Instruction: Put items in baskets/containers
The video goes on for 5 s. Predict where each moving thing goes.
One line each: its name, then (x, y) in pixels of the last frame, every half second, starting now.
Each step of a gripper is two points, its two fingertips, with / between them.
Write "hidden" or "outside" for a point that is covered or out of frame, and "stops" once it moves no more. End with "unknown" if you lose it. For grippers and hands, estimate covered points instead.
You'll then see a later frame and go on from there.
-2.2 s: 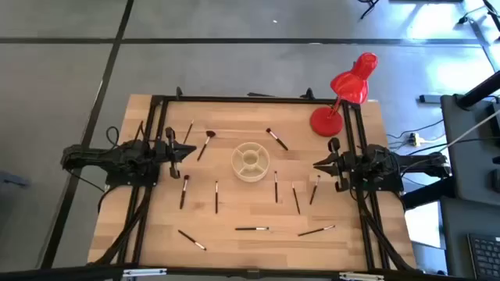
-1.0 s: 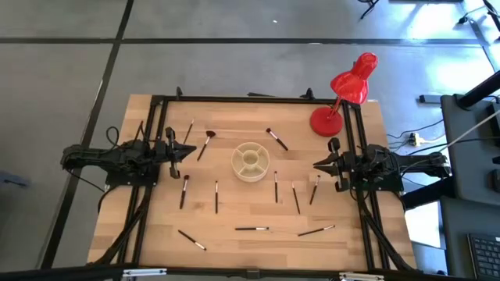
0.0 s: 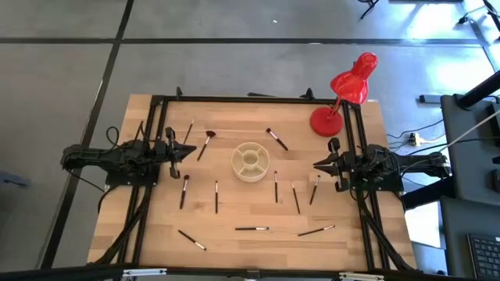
short black makeup brush: (277, 139) (277, 139) (277, 139) (277, 139) (277, 139) (277, 139) (277, 140) (278, 141) (279, 142) (269, 131) (253, 113)
robot's left gripper: (197, 148)/(197, 148) (197, 148)/(197, 148) (197, 148)/(197, 149) (197, 148)/(197, 148) (197, 146)/(197, 146) (192, 136)/(192, 136) (195, 137)/(196, 137) (194, 133)/(194, 133) (178, 114)/(178, 114) (176, 111)/(176, 111) (174, 110)/(174, 110)
robot's right gripper: (313, 168)/(313, 166) (317, 166)/(317, 164) (314, 158)/(314, 156) (310, 150)/(310, 149) (311, 137)/(312, 136) (291, 135)/(293, 132) (265, 128)/(270, 121) (262, 131)/(267, 124) (266, 133)/(268, 129) (258, 121)/(258, 121) (240, 106)/(240, 106)

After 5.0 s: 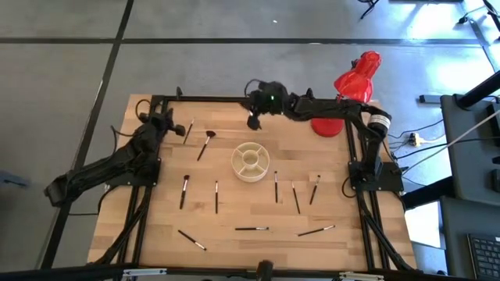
short black makeup brush: (253, 113) (245, 130) (249, 143) (249, 153) stops
fan makeup brush: (206, 144) (206, 144) (206, 144) (206, 144) (206, 144) (206, 144) (206, 144) (220, 141) (238, 137) (250, 139) (253, 149)
robot's left gripper: (174, 110)/(174, 110) (186, 117)/(186, 117) (191, 123)/(193, 125) (192, 119)/(196, 123) (201, 129)/(204, 132) (212, 131)/(215, 133) (210, 135)/(211, 136) (220, 126)/(220, 126) (245, 123)/(245, 123) (253, 128)/(254, 128) (253, 135)/(255, 137)
robot's right gripper: (240, 106)/(240, 106) (238, 113)/(238, 113) (247, 130)/(247, 130) (244, 144)/(246, 140) (263, 113)/(270, 106) (264, 129)/(268, 123) (266, 136)/(269, 130) (268, 139)/(271, 133) (282, 132)/(286, 126) stops

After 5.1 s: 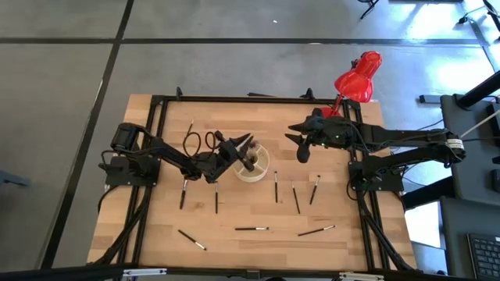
thin black makeup brush: (188, 132) (188, 132) (188, 132) (188, 132) (188, 132) (188, 132) (184, 129) (198, 125) (236, 132) (249, 142) (250, 147)
robot's left gripper: (251, 134)/(253, 136) (216, 119)/(221, 122) (250, 149)/(252, 154) (219, 121)/(221, 124) (197, 116)/(201, 119) (193, 119)/(196, 121) (195, 117)/(195, 117) (210, 113)/(210, 113) (246, 121)/(246, 121) (252, 131)/(252, 131) (253, 137)/(253, 137)

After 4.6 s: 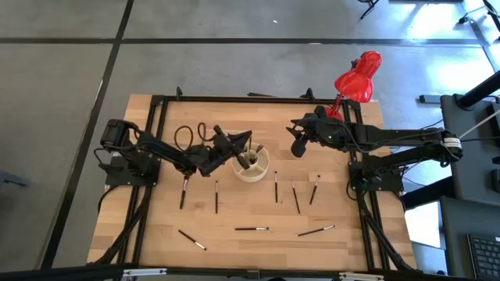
thin black makeup brush: (250, 144) (250, 148) (249, 152) stops
small-headed black makeup brush: (315, 190) (315, 190) (315, 190) (315, 190) (315, 190) (315, 190) (316, 190) (317, 191) (314, 189) (287, 167) (255, 149)
robot's left gripper: (252, 132)/(252, 132) (253, 137)/(253, 137) (253, 140)/(256, 142) (245, 143)/(248, 148) (245, 153)/(246, 157) (239, 149)/(240, 153) (235, 148)/(237, 152) (232, 140)/(234, 145) (231, 138)/(233, 142) (219, 128)/(221, 132) (207, 122)/(209, 125)
robot's right gripper: (287, 127)/(291, 121) (287, 127)/(291, 121) (275, 138)/(277, 131) (289, 144)/(293, 139) (312, 171)/(319, 169) (313, 173)/(321, 171) (314, 180)/(325, 177) (311, 183)/(316, 182) (308, 179)/(308, 179) (281, 154)/(281, 153) (255, 140)/(255, 140)

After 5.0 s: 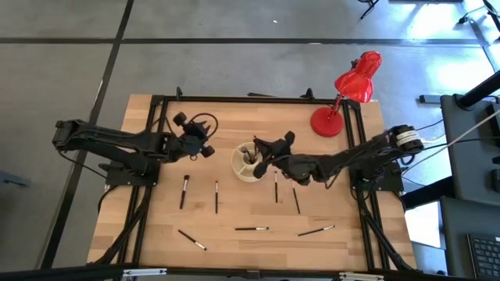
small-headed black makeup brush: (255, 149) (251, 155) (248, 158) stops
long thin makeup brush: (296, 198) (296, 198) (296, 198) (296, 198) (296, 198) (296, 198) (296, 198) (295, 193) (284, 175) (262, 147) (258, 151)
robot's left gripper: (207, 122)/(209, 125) (192, 117)/(195, 120) (191, 117)/(194, 120) (202, 128)/(204, 130) (207, 131)/(207, 133) (208, 134)/(208, 135) stops
robot's right gripper: (255, 140)/(255, 140) (247, 151)/(250, 146) (263, 140)/(269, 135) (272, 158)/(275, 156) (271, 175)/(271, 175) (291, 177)/(295, 174) (290, 181)/(294, 178) (292, 180)/(292, 180) (283, 155)/(283, 155) (258, 134)/(258, 134) (245, 140)/(245, 140)

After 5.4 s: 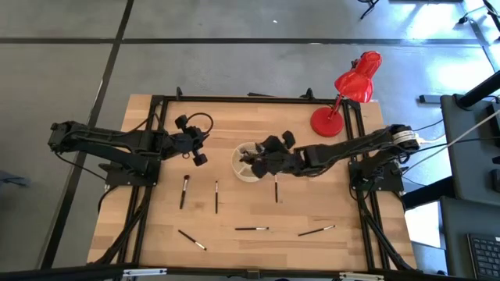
slim black and silver makeup brush: (276, 187) (276, 187) (276, 187) (276, 187) (276, 187) (279, 188) (289, 191) (293, 195) (279, 203) (280, 205) (281, 207)
robot's right gripper: (256, 147)/(260, 144) (281, 159)/(285, 157) (271, 173)/(276, 170) (269, 171)/(274, 166) (271, 178)/(279, 174) (275, 180)/(280, 177) (279, 183)/(281, 182) (285, 180)/(285, 180) (279, 171)/(279, 171) (269, 193)/(273, 189) (268, 199)/(271, 195)

